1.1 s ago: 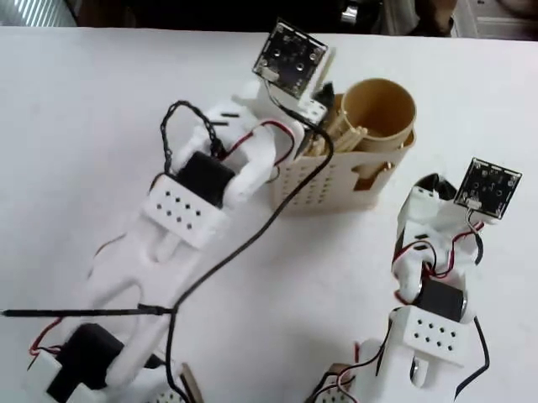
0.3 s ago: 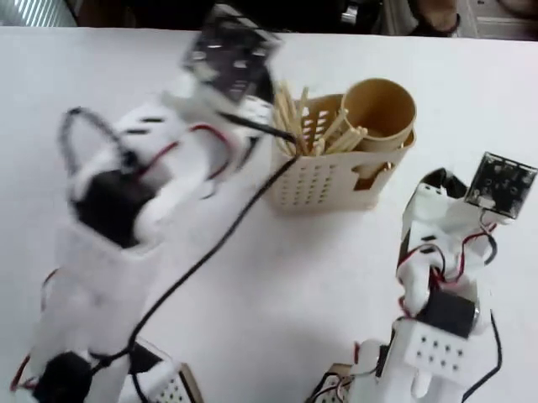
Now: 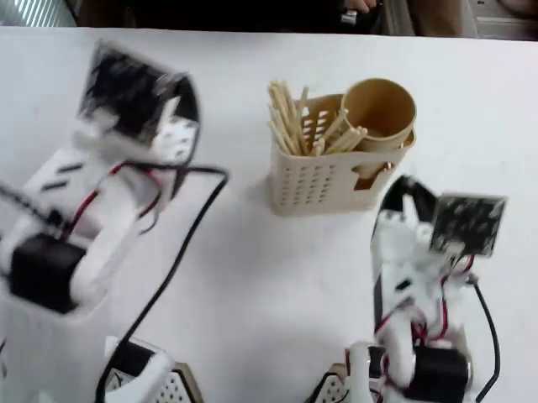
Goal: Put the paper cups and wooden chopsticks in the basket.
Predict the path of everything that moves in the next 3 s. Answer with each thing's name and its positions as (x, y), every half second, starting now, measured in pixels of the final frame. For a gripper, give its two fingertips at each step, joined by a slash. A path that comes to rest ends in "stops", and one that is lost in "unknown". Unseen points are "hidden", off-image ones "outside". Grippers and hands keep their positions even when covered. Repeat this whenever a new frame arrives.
left gripper: (181, 74)/(187, 74) (138, 158)/(144, 158) (152, 201)/(157, 201) (159, 236)/(164, 237) (166, 271)/(171, 272) (167, 278)/(172, 280) (167, 278)/(172, 280)
right gripper: (403, 175)/(409, 176) (382, 225)/(389, 225) (361, 249)/(367, 249) (354, 261)/(360, 261) (348, 274)/(354, 274) stops

